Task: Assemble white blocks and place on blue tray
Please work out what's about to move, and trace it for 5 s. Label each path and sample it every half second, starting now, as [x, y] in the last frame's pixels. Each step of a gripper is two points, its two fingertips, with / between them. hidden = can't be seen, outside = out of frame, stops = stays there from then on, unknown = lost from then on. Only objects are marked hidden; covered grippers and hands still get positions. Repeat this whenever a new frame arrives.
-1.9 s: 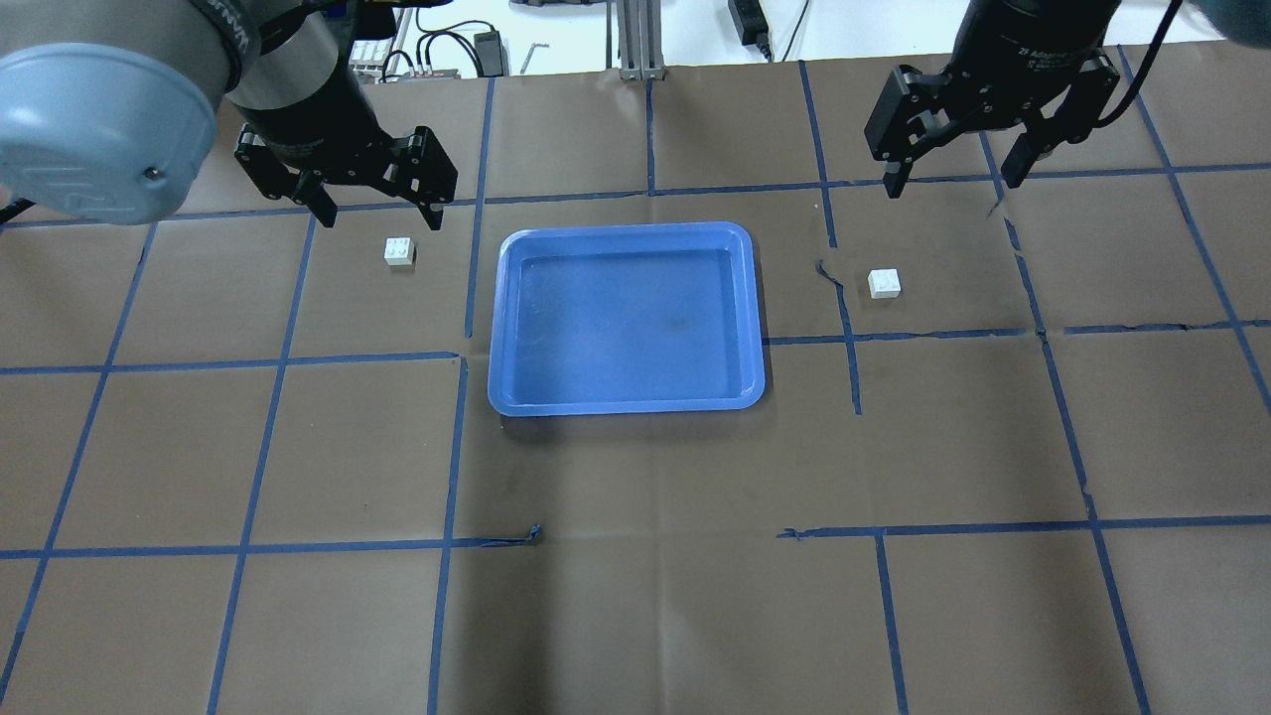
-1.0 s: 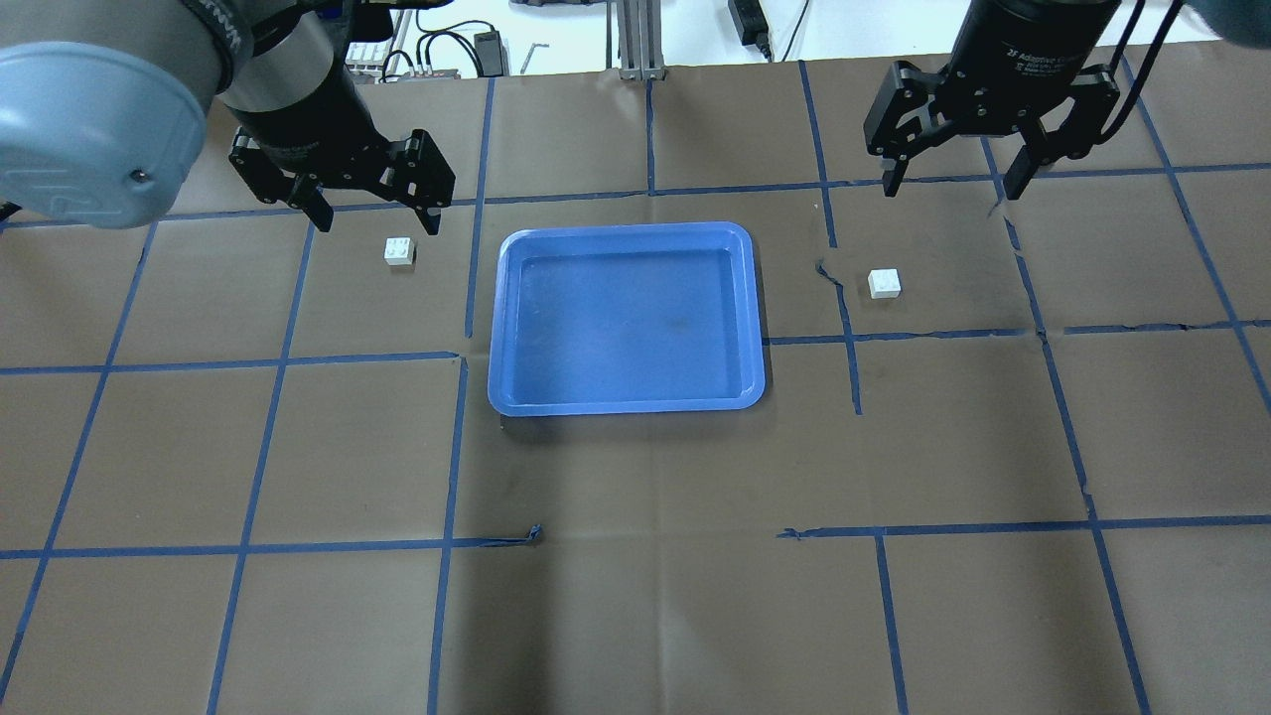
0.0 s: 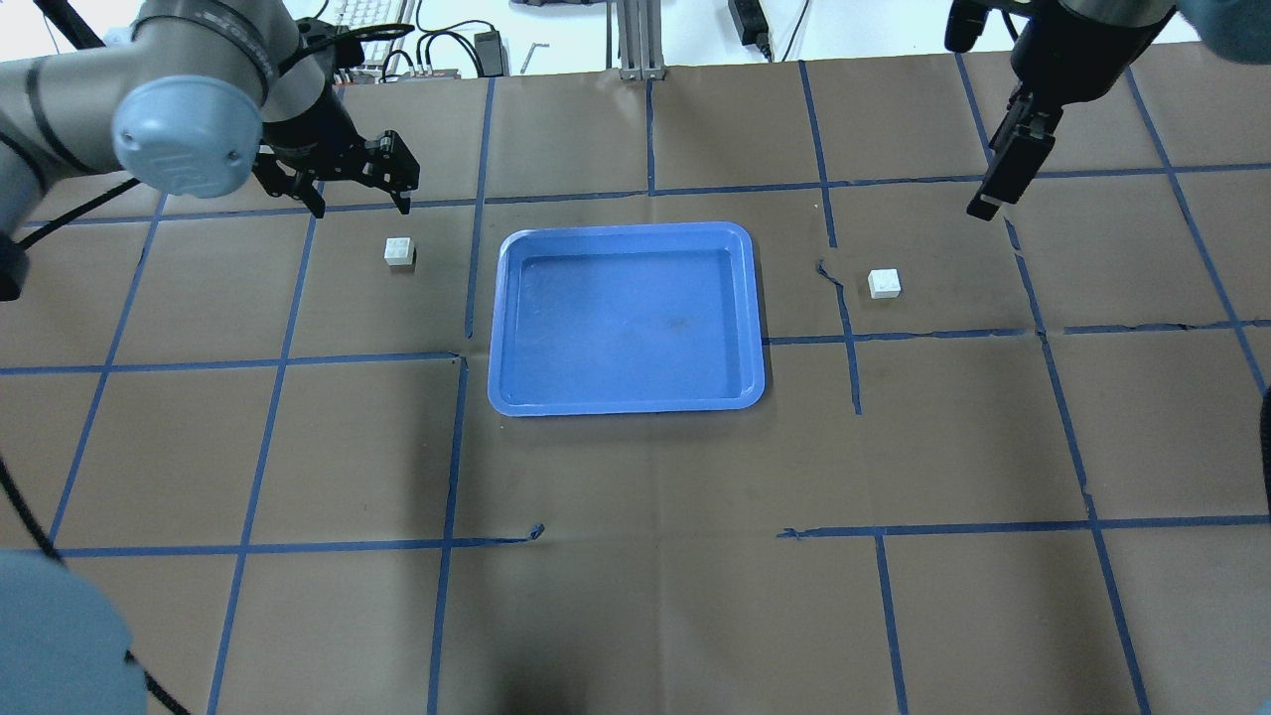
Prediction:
small white block: [399, 252] [399, 252] [399, 252] [396, 248] hidden hidden hidden hidden [616, 334] stops
small white block: [884, 284] [884, 284] [884, 284] [884, 284] [885, 279] [887, 270] [889, 261] [901, 247] [904, 247] [854, 256] [767, 273]
robot's left gripper: [328, 209]/[405, 206] [359, 225]/[423, 229] [362, 239]/[418, 242] [377, 242]/[410, 244] [408, 222]/[432, 228] [512, 251]/[525, 271] [585, 296]/[586, 319] [615, 318]/[615, 341] [614, 305]/[614, 354] [588, 260]/[590, 327] [483, 231]/[509, 310]
robot's right gripper: [979, 215]/[996, 153] [971, 265]/[958, 200] [914, 305]/[905, 243] [895, 312]/[888, 253] [890, 307]/[883, 258] [888, 294]/[883, 260] [891, 275]/[888, 251] [905, 255]/[904, 229] [906, 261]/[906, 234] [864, 268]/[864, 241] [765, 283]/[765, 257]

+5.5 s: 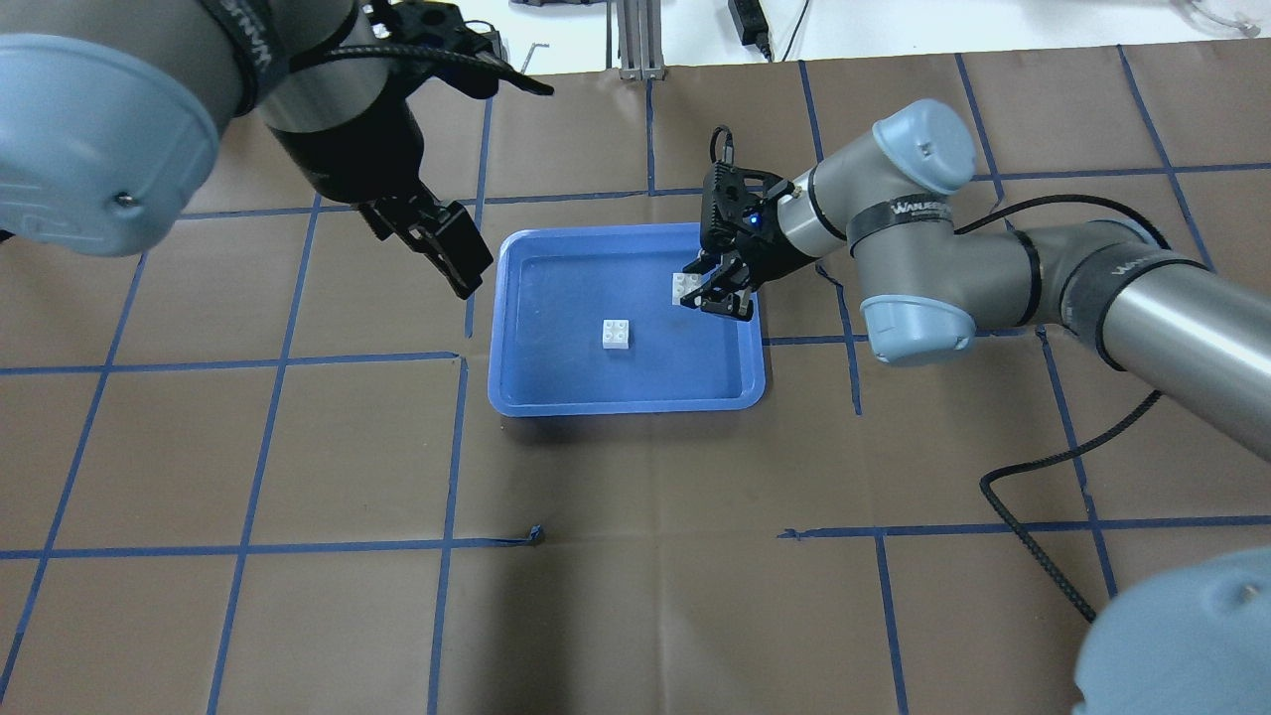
small white block: [687, 288] [663, 306] [646, 330] stops
robot's left gripper: [383, 233]/[463, 280] [334, 235]/[438, 234] [331, 231]/[436, 226] stops
robot's right gripper: [684, 302]/[686, 276] [661, 323]/[663, 298] [647, 342]/[649, 318] [643, 348]/[644, 324] [642, 346]/[644, 322] [642, 344]/[644, 320] [642, 344]/[644, 320] [642, 344]/[644, 320] [642, 346]/[644, 319] [641, 346]/[644, 317] [656, 323]/[671, 267]

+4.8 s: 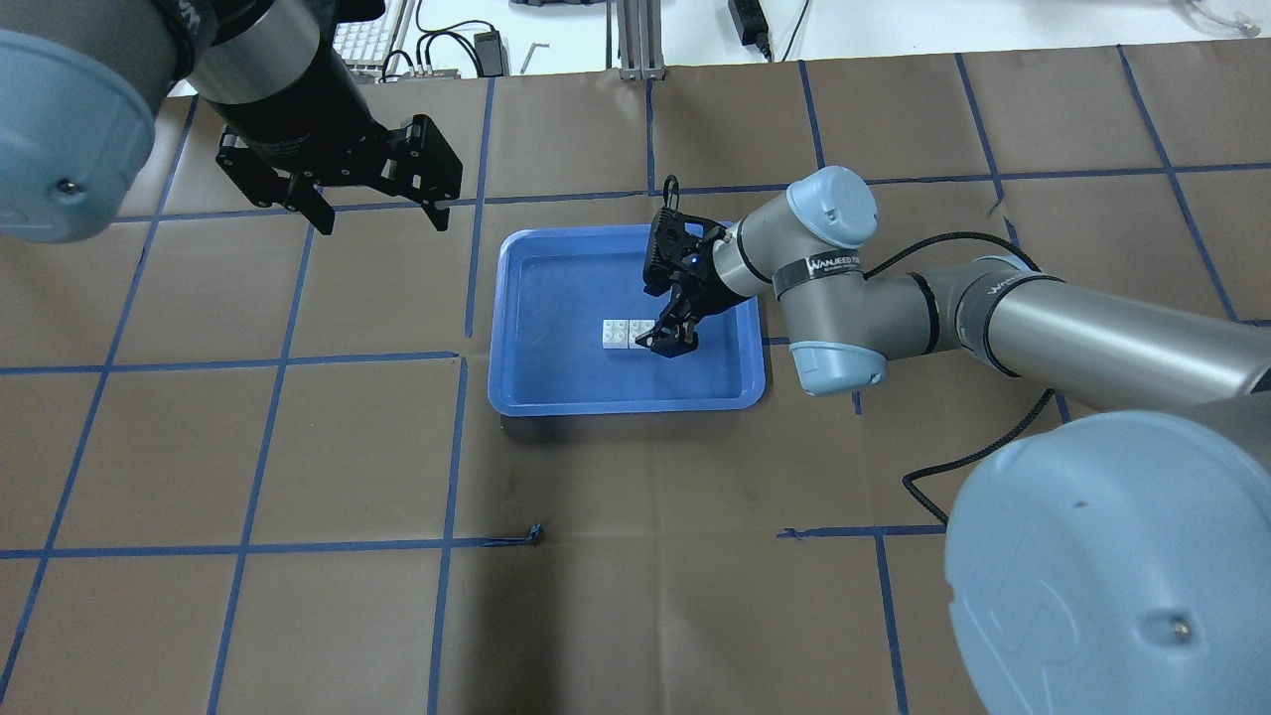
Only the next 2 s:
robot's right gripper: [643, 340]/[650, 298] [687, 298]/[713, 241] [755, 236]/[816, 192] [877, 222]/[971, 201] [906, 228]/[1012, 213]

